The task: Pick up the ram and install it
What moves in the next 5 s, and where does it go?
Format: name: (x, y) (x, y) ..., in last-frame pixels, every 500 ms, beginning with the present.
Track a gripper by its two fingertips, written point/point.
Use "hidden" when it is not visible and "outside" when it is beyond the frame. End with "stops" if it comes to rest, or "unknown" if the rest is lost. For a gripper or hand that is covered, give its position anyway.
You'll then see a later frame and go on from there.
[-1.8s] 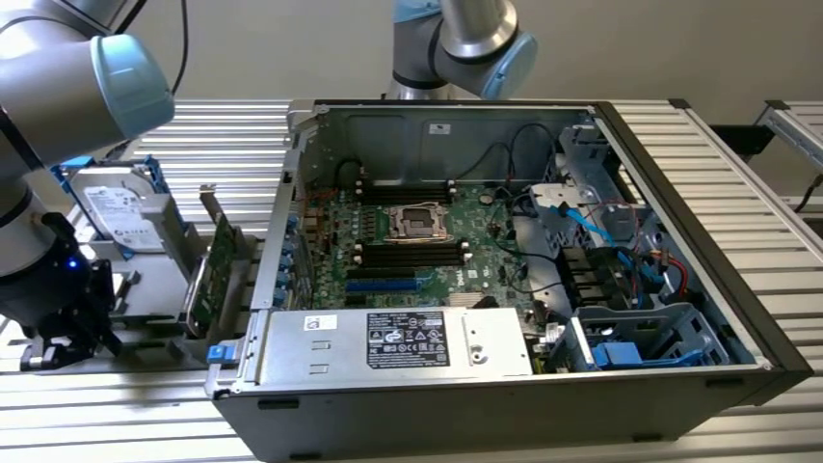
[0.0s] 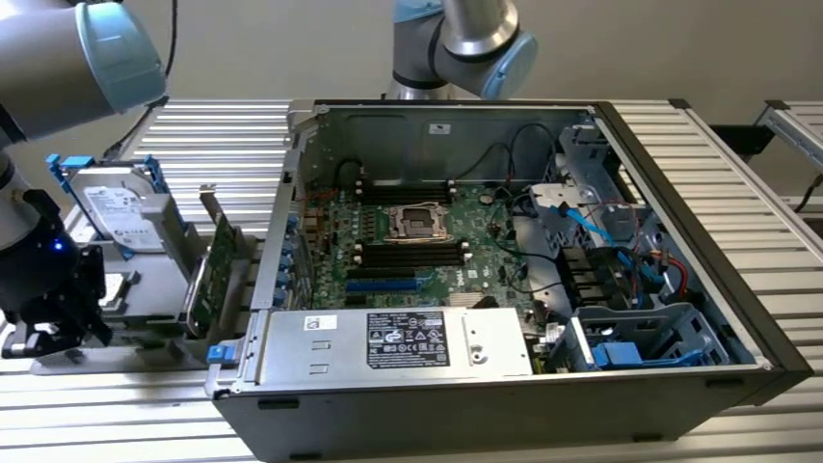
green RAM stick: (96, 340) (91, 328) (86, 316) (80, 304) (83, 290) (98, 273) (114, 257) (131, 240) (148, 221) (165, 202) (192, 192)
gripper: (101, 342)/(100, 346) (91, 332)/(89, 335) (83, 319)/(81, 323) (85, 306)/(83, 309) (97, 292)/(95, 295) (110, 277)/(108, 280) (125, 260)/(123, 263) (140, 242)/(138, 245) (157, 222)/(155, 226) (178, 205)/(176, 208) (199, 187)/(198, 190)

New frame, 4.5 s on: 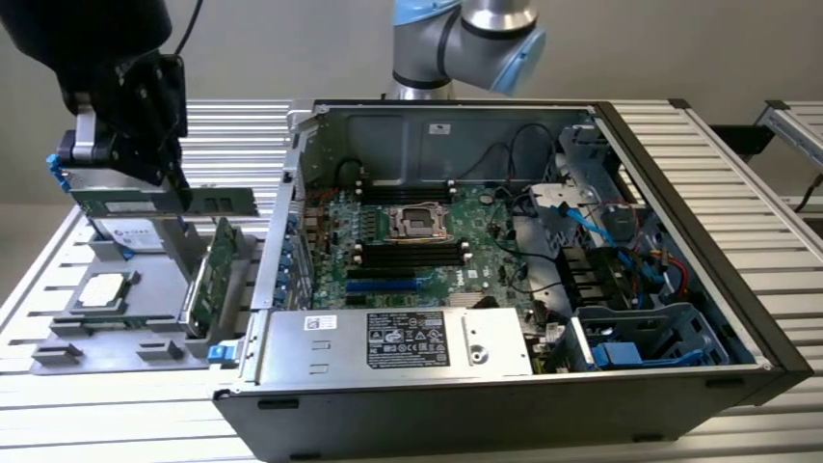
green RAM stick: (165, 202) (192, 192) (219, 182) (246, 172) (273, 162) (307, 163) (335, 162) (360, 161) (379, 158) (399, 156) (408, 153)
gripper: (178, 205)/(176, 208) (199, 187)/(198, 190) (222, 170)/(221, 173) (253, 166)/(252, 170) (285, 165)/(284, 168) (317, 166)/(317, 169) (348, 165)/(348, 168) (374, 162)/(374, 165) (394, 160)/(394, 163) (407, 157)/(408, 160) (417, 154)/(418, 156)

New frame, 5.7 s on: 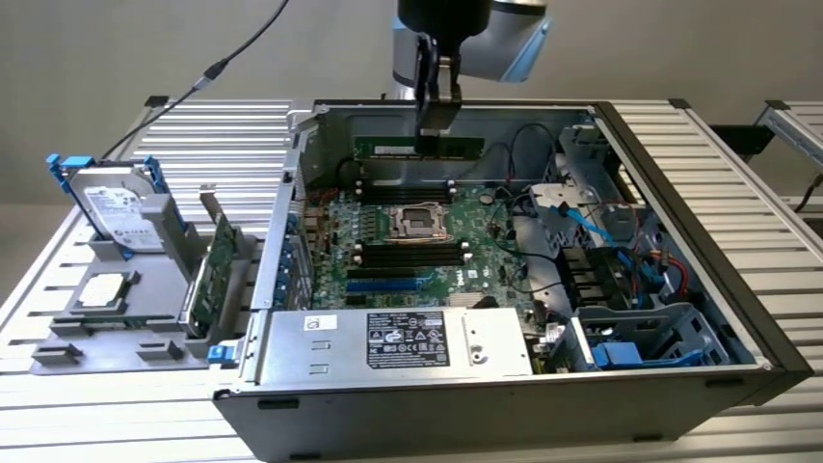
green RAM stick: (418, 148) (420, 151) (422, 154) (424, 158) (424, 158) (424, 158) (423, 163) (422, 168) (420, 173) (419, 179) (418, 186)
gripper: (424, 148)/(424, 150) (425, 147)/(426, 149) (427, 156)/(427, 158) (430, 158)/(430, 160) (429, 159)/(430, 161) (429, 159)/(430, 161) (429, 159)/(430, 161) (429, 162)/(429, 164) (426, 170)/(426, 172) (424, 179)/(424, 181) (423, 187)/(423, 189)

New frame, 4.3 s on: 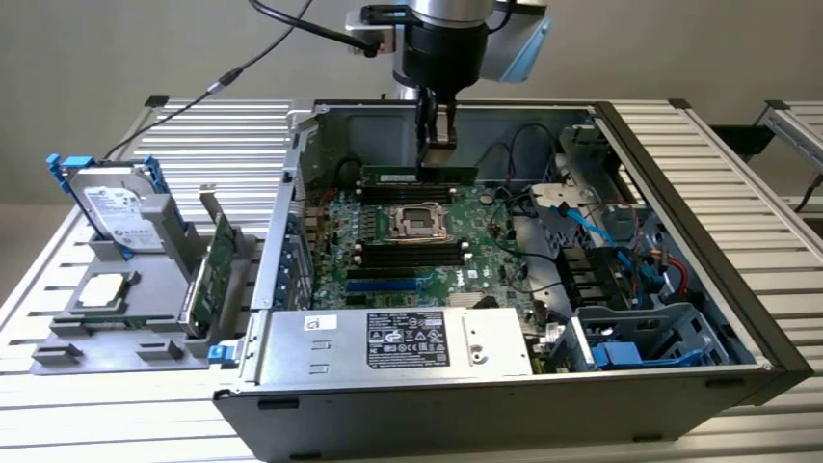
green RAM stick: (419, 176) (418, 183) (417, 190) (417, 197) (417, 203) (416, 209) (415, 215) (415, 221) (415, 228) (415, 234) (415, 240)
gripper: (425, 176)/(425, 178) (423, 184)/(423, 186) (423, 191)/(423, 193) (422, 197)/(423, 199) (422, 203)/(422, 205) (422, 209)/(422, 211) (421, 215)/(422, 217) (421, 221)/(421, 223) (421, 227)/(421, 229) (420, 234)/(421, 236) (420, 239)/(420, 241)

